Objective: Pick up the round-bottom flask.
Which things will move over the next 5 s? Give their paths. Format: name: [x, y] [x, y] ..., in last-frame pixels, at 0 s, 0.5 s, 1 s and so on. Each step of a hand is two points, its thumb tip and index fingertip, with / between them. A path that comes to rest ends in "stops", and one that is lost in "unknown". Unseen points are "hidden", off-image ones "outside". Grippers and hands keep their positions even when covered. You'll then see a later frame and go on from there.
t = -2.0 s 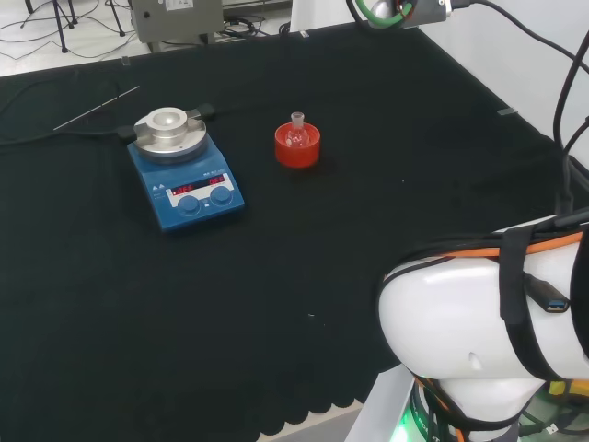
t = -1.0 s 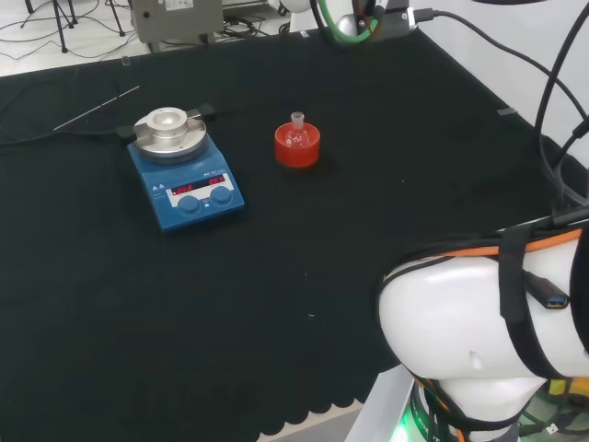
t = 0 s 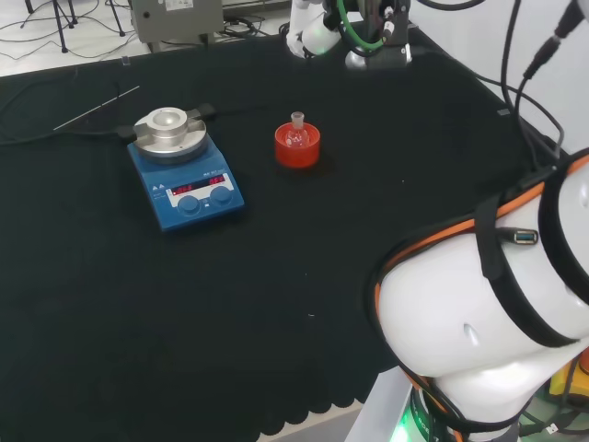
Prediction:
white robot hand: [292, 43]/[300, 4] [301, 71]/[307, 36] [307, 85]/[316, 52] [300, 90]/[312, 60] [297, 100]/[309, 72] [295, 111]/[307, 84] [295, 117]/[307, 90] [295, 120]/[307, 92] [292, 124]/[303, 96] [290, 128]/[301, 99] [292, 130]/[301, 101]

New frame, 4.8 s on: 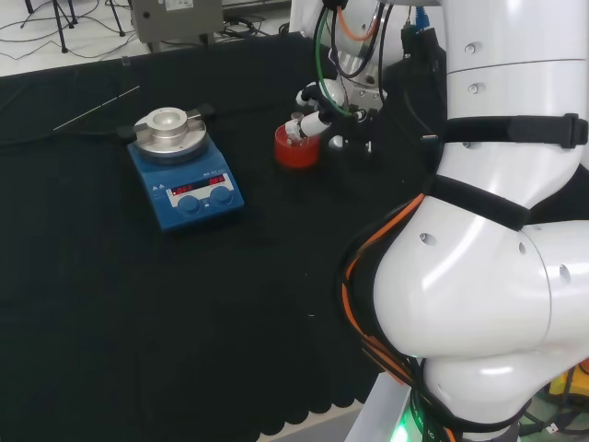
white robot hand: [291, 129]/[301, 99] [293, 132]/[302, 103] [292, 131]/[300, 109] [292, 130]/[299, 113] [296, 127]/[300, 114] [295, 124]/[301, 108] [291, 126]/[298, 107] [287, 130]/[293, 109] [284, 133]/[290, 111] [284, 133]/[290, 114] [284, 133]/[290, 116]

